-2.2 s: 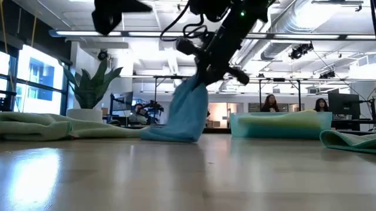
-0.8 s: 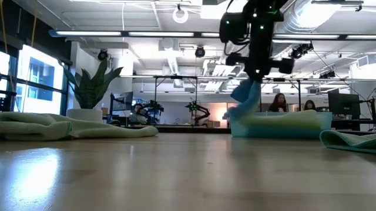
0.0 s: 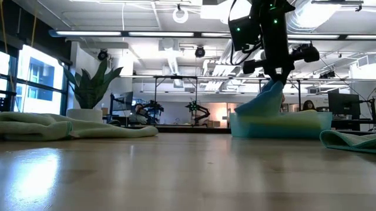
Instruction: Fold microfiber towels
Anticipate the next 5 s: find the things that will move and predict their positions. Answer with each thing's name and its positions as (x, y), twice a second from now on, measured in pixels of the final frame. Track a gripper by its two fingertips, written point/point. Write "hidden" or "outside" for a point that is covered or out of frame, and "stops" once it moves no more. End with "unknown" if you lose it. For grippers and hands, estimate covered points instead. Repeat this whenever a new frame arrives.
blue microfiber towel: (263, 103) (273, 110) (278, 114) stops
light green microfiber towel: (62, 127) (62, 127) (62, 127) (62, 127) (62, 127) (62, 127) (77, 130) (125, 133) (125, 133) (125, 133) (150, 136)
robot's left gripper: outside outside outside outside (110, 32)/(110, 22) (59, 89)/(57, 90) (48, 126)/(52, 127) (126, 90)/(128, 82) (126, 101)/(127, 99) (143, 120)/(144, 119) (220, 85)/(222, 83)
robot's right gripper: (281, 88)/(282, 88) (294, 89)/(308, 84) (282, 87)/(296, 83) (267, 64)/(277, 66) (245, 52)/(253, 57) (242, 51)/(250, 57) stops

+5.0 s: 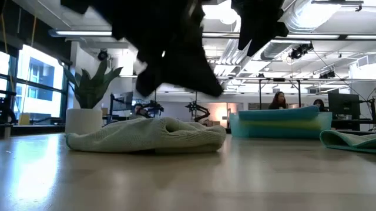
light green microfiber towel: (150, 136) (150, 136) (150, 136) (150, 136) (150, 136) (150, 136) (150, 136) (151, 136) (151, 136) (147, 134) (139, 123)
robot's left gripper: (220, 85)/(222, 83) (131, 52)/(131, 51) (69, 91)/(69, 90) (55, 104)/(55, 103) (70, 100)/(74, 92) (70, 121)/(88, 107) (59, 133)/(79, 120) (78, 137)/(97, 125) (89, 136)/(103, 124) (96, 132)/(98, 129) (130, 82)/(130, 82)
robot's right gripper: (240, 50)/(248, 56) (235, 48)/(243, 54) (228, 43)/(237, 51) (221, 38)/(230, 47) (216, 34)/(225, 44) stops

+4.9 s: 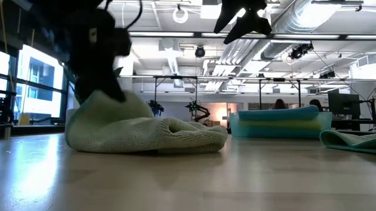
light green microfiber towel: (137, 128) (149, 102) (141, 84) (102, 79) (63, 73) (81, 76) (88, 74) (96, 62) (106, 56) (117, 55) (135, 58)
robot's left gripper: (122, 95)/(122, 95) (169, 10)/(169, 10) outside outside outside outside outside outside outside outside outside
robot's right gripper: (215, 34)/(224, 43) (208, 30)/(217, 39) (197, 21)/(206, 31) outside outside outside outside outside outside outside outside

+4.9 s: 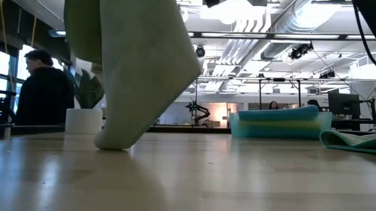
light green microfiber towel: (133, 60) (143, 50) (193, 29) (202, 23) (200, 21) (195, 20) (192, 20) (192, 18) (192, 17) (196, 15) (199, 16)

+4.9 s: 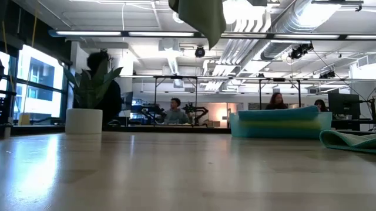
light green microfiber towel: (200, 16) (192, 15) (190, 16) (191, 17) (194, 22) (205, 45) (186, 67) (180, 74) (180, 72) (196, 74) (194, 69)
robot's left gripper: outside outside outside outside outside outside outside outside outside (150, 17)/(150, 17) (153, 19)/(154, 19)
robot's right gripper: outside outside outside outside outside outside outside outside (224, 13)/(224, 13) (243, 17)/(243, 17) (242, 11)/(242, 11)

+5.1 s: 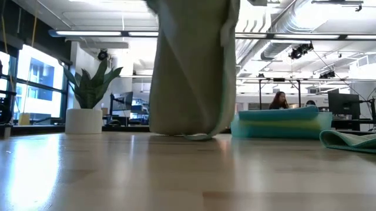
light green microfiber towel: (193, 68) (177, 68) (184, 65) (193, 75) (191, 90) (189, 106) (190, 117) (194, 124) (196, 129) (194, 132) (193, 133)
robot's left gripper: (158, 7)/(159, 7) outside outside (116, 26)/(116, 26) (94, 65)/(94, 64) (115, 72)/(115, 72) (126, 91)/(127, 91) (142, 101)/(143, 101) (144, 121)/(145, 121) (152, 116)/(154, 116) (152, 106)/(163, 106)
robot's right gripper: outside outside outside (245, 16)/(245, 16) (246, 19)/(246, 19) (214, 63)/(214, 63) (226, 91)/(226, 91) (232, 104)/(232, 104) (247, 119)/(246, 120) (255, 121)/(253, 123) (258, 119)/(256, 121)

